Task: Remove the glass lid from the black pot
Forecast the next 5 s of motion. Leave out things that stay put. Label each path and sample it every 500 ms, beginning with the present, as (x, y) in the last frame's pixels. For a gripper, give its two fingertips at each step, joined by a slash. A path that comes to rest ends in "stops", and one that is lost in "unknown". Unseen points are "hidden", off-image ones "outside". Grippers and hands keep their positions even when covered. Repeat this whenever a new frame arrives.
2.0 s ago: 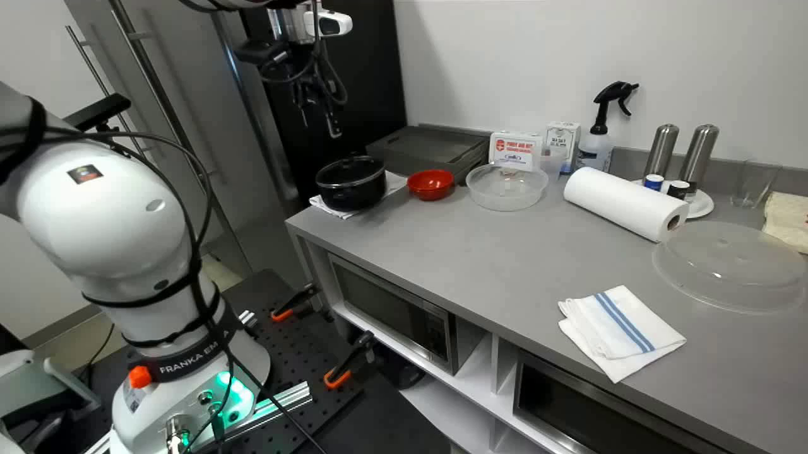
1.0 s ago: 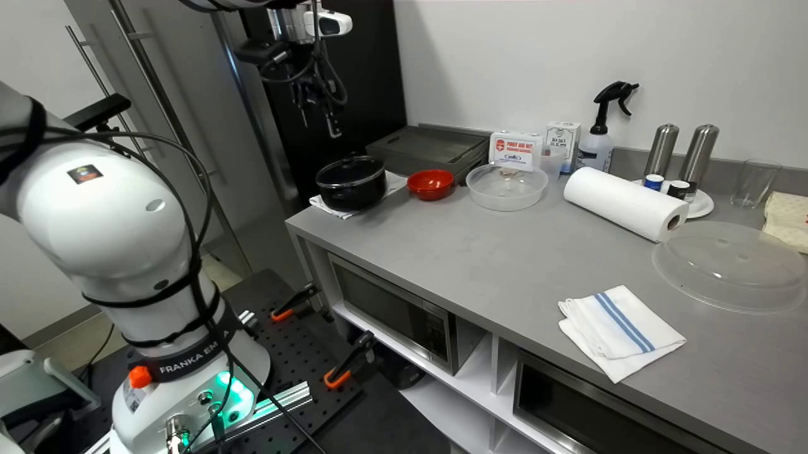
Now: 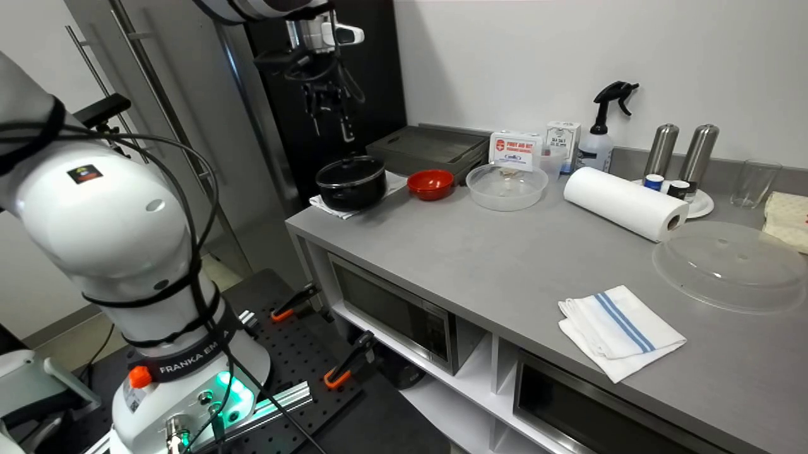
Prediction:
gripper: (351, 140)/(326, 135) (361, 136)/(334, 136) (359, 130)/(332, 135) (352, 125)/(325, 132) (346, 125)/(320, 133) (351, 132)/(326, 139) (363, 138)/(340, 145) (367, 150)/(345, 157) (363, 151)/(341, 158) stops

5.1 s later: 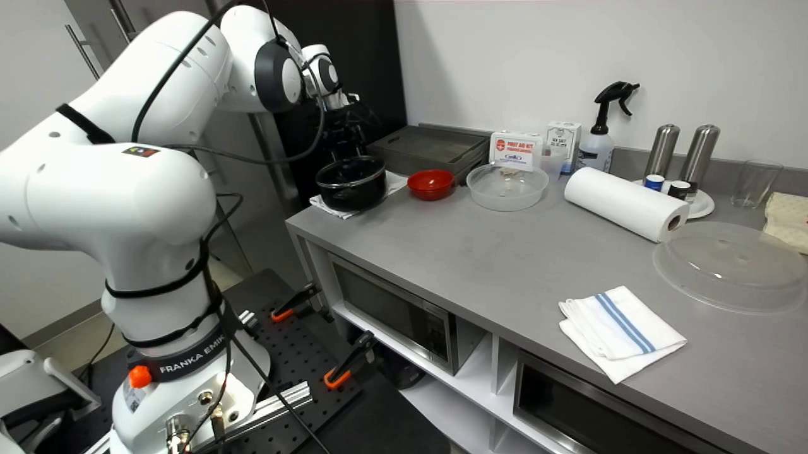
glass lid with black knob: (350, 170) (350, 170) (348, 166) (347, 161) (350, 150) (373, 134) (405, 120) (432, 122) (457, 139) (481, 151) (505, 163)
gripper: (361, 156)/(339, 160) (355, 160)/(343, 162) (354, 160)/(342, 162) (352, 155)/(340, 157) (353, 140)/(340, 142) (375, 122)/(363, 124) (410, 109)/(397, 111) (438, 110)/(424, 111) (462, 127)/(448, 126) (484, 145)/(470, 142) (508, 154)/(495, 148)

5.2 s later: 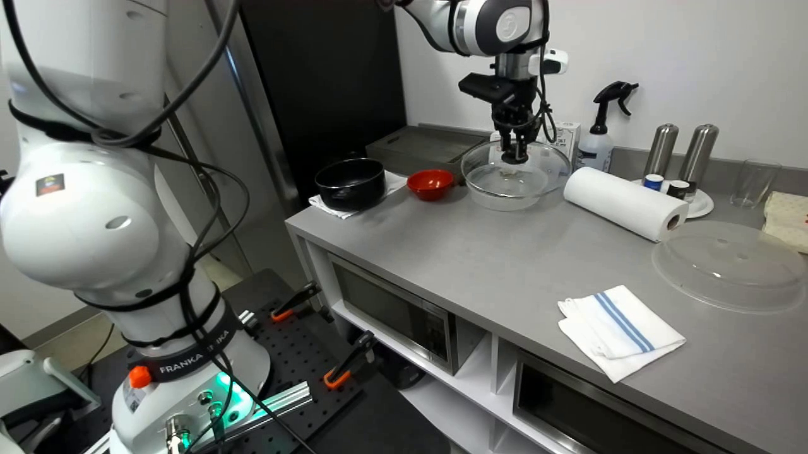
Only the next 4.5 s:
glass lid with black knob: (515, 168) (537, 185) (551, 199) (561, 216) (566, 234) (566, 247) (569, 253) stops
gripper: (521, 159)/(508, 152) (543, 177)/(531, 170) (555, 191)/(544, 183) (567, 207)/(557, 199) (570, 227)/(561, 218) (569, 240)/(560, 231) (572, 247)/(563, 237) (576, 252)/(567, 242) (577, 251)/(567, 240) (585, 246)/(568, 227)

